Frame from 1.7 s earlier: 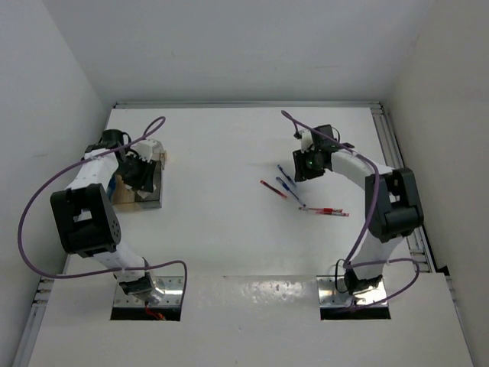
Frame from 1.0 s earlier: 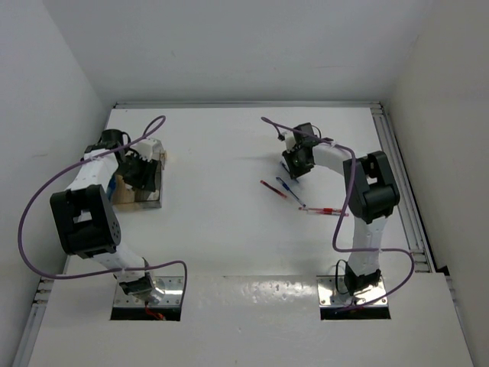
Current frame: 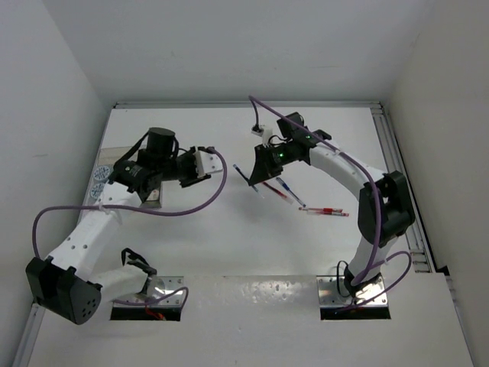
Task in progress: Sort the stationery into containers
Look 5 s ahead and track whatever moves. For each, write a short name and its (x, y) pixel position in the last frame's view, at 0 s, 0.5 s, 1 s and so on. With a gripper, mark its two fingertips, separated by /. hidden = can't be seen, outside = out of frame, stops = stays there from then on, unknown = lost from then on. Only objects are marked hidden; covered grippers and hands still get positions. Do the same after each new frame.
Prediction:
blue pen: (248, 181) (241, 190) hidden hidden hidden hidden hidden hidden (131, 161) stops
robot's left gripper: (207, 165)/(209, 175) (226, 184)/(225, 193) (231, 192)/(228, 203) (230, 195)/(227, 204) (197, 184)/(196, 187) (132, 157)/(133, 159) (119, 150)/(119, 152) (123, 148)/(123, 156) (120, 131)/(122, 144) (143, 123)/(148, 139) (150, 131)/(158, 146)
robot's right gripper: (250, 182)/(251, 182) (242, 192)/(243, 192) (236, 197)/(237, 197) (233, 202)/(234, 202) (239, 189)/(246, 190) (257, 187)/(265, 189) (258, 188)/(266, 190) (266, 188)/(276, 189) (290, 197)/(298, 195) (298, 194)/(305, 191) (295, 197)/(300, 194)

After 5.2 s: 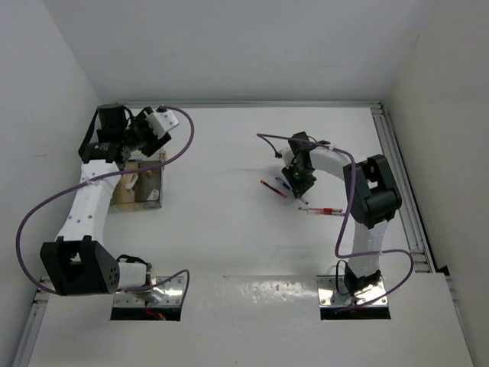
blue pen: (292, 191) (291, 181) (261, 153) (244, 152) (238, 154) (223, 148) (138, 126) hidden (132, 160) (132, 160) hidden
robot's left gripper: (155, 126)/(164, 140) (177, 123)/(188, 135) (217, 143)/(224, 150) (233, 146)/(238, 148) (235, 145)/(239, 146) (221, 134)/(222, 134) (141, 124)/(142, 125) (128, 143)/(129, 145) (133, 144)/(136, 154) (131, 127)/(137, 139) (153, 140)/(158, 152)
robot's right gripper: (297, 196)/(300, 194) (296, 186)/(297, 186) (266, 157)/(267, 157) (246, 160)/(247, 160) (240, 163)/(241, 163) (238, 164)/(248, 162) (265, 169)/(276, 167) (272, 179)/(284, 175) (275, 189)/(283, 186) (279, 196)/(284, 192) (281, 195)/(281, 194)

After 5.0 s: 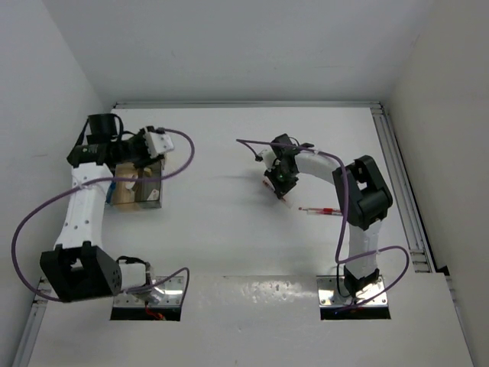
red pen with clear cap: (277, 193) (244, 193) (242, 207) hidden hidden hidden hidden (135, 155) (136, 156) stops
robot's left gripper: (158, 143)/(162, 155) (216, 188)/(213, 200) (235, 203)/(231, 212) (235, 201)/(230, 211) (234, 212)/(233, 214) (193, 180)/(193, 182) (127, 137)/(128, 140) (125, 144)/(125, 146) (122, 127)/(125, 139) (156, 112)/(165, 124) (179, 141)/(187, 154)
robot's right gripper: (280, 196)/(281, 196) (247, 196)/(247, 196) (241, 207)/(241, 207) (241, 215)/(241, 215) (241, 218)/(241, 218) (252, 200)/(259, 200) (278, 202)/(286, 203) (290, 196)/(298, 195) (310, 196)/(319, 193) (339, 209)/(342, 206) (347, 210)/(351, 206)

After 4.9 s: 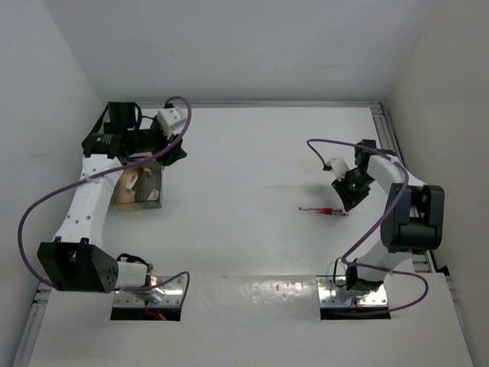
red pen with clear cap: (328, 213) (328, 213) (328, 213) (321, 223) (291, 200) (249, 142) (239, 130) (237, 131) (225, 120) (196, 132) (167, 144)
robot's left gripper: (178, 141)/(187, 154) (182, 143)/(190, 156) (182, 144)/(190, 157) (182, 144)/(189, 156) (181, 150)/(189, 158) (213, 144)/(218, 150) (237, 146)/(241, 149) (241, 138)/(243, 140) (222, 118)/(223, 119) (130, 138)/(131, 140) (126, 150)/(126, 152)
robot's right gripper: (347, 210)/(351, 207) (345, 217)/(349, 211) (343, 219)/(345, 214) (337, 230)/(337, 228) (305, 200)/(305, 199) (255, 163)/(255, 162) (241, 150)/(241, 150) (238, 153)/(239, 153) (243, 158)/(247, 158) (292, 164)/(299, 164) (314, 187)/(323, 184)

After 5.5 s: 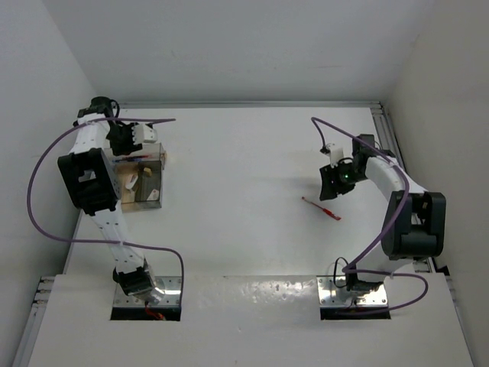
red pen with red grip: (322, 209) (323, 209) (324, 209) (324, 209) (324, 209) (324, 209) (319, 204) (299, 203) hidden hidden hidden
robot's left gripper: (129, 144)/(130, 154) (143, 111)/(149, 125) (169, 134)/(174, 148) (173, 137)/(178, 151) (175, 137)/(180, 152) (178, 140)/(182, 153) (181, 142)/(184, 155) (194, 161)/(197, 170) (225, 191)/(226, 196) (236, 200)/(237, 204) (239, 202)/(240, 206)
robot's right gripper: (321, 198)/(330, 194) (325, 216)/(330, 212) (325, 212)/(329, 208) (324, 206)/(333, 195) (329, 214)/(332, 196) (325, 210)/(326, 194) (324, 206)/(324, 204) (306, 205)/(306, 204) (273, 201)/(273, 200) (257, 201)/(256, 200) (252, 200)/(252, 198)

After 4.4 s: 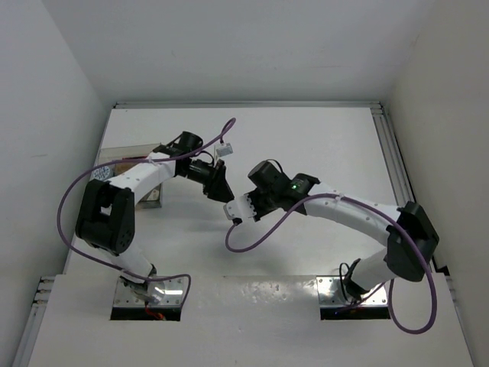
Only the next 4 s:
red pen with red grip: hidden hidden hidden hidden (197, 155) (142, 134) (134, 147) (133, 155) (134, 157)
robot's left gripper: (235, 198)/(236, 202) (239, 202)/(240, 206) (239, 203)/(239, 205) (239, 206)/(240, 206) (209, 178)/(209, 179) (134, 134)/(134, 136) (121, 149)/(121, 151) (124, 146)/(126, 156) (137, 98)/(154, 119)
robot's right gripper: (259, 200)/(258, 199) (253, 199)/(252, 198) (253, 199)/(252, 197) (253, 199)/(252, 198) (259, 195)/(256, 171) (286, 196)/(292, 172) (293, 198)/(301, 176) (295, 200)/(304, 179) (305, 191)/(322, 175)

